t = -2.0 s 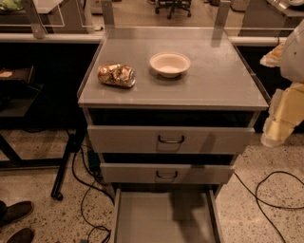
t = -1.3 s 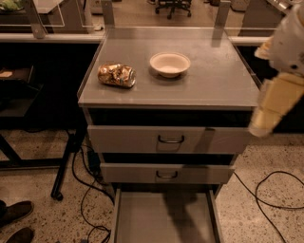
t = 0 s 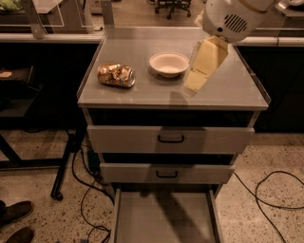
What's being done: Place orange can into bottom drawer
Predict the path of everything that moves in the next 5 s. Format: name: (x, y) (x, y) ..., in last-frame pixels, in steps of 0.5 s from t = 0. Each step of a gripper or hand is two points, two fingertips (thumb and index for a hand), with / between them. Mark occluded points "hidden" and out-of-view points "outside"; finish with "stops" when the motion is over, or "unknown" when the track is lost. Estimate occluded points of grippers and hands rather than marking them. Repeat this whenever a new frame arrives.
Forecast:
robot gripper: (189, 93)/(197, 22) (168, 88)/(175, 20) (158, 92)/(167, 28) (150, 89)/(157, 28) (131, 84)/(141, 29) (117, 82)/(127, 32) (111, 88)/(119, 41) (107, 91)/(116, 47) (107, 89)/(115, 47) (107, 89)/(116, 48) (105, 91)/(114, 52)

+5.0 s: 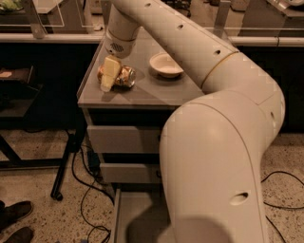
orange can: (117, 75) (117, 75) (117, 75) (116, 77) (117, 76) (119, 76) (120, 78) (123, 89) (125, 107) (127, 126) (128, 148)
robot gripper: (105, 91)/(114, 52) (106, 92)/(114, 55) (106, 93)/(114, 58) (107, 88)/(113, 66) (109, 85)/(115, 68) (111, 84)/(117, 67) (111, 87)/(118, 69) (114, 98)/(121, 79) (117, 116)/(123, 97) (118, 136)/(126, 116) (118, 156)/(126, 139)

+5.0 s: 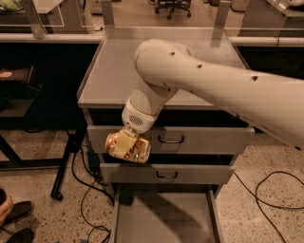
orange can: (128, 148) (131, 162) (138, 173) (147, 181) (156, 190) (166, 196) (174, 204) (173, 207) (171, 215) (169, 223) (169, 224)
robot gripper: (118, 156)/(126, 139) (121, 169)/(130, 153) (128, 178)/(138, 164) (137, 185)/(147, 174) (146, 193)/(156, 184) (156, 196)/(167, 190) (164, 203)/(175, 200) (164, 206)/(174, 203) (161, 213)/(171, 213) (161, 219)/(169, 221) (161, 219)/(169, 223)
human hand: (2, 205)/(9, 196) outside outside outside outside (9, 230)/(22, 230) outside outside (1, 220)/(5, 223) outside outside

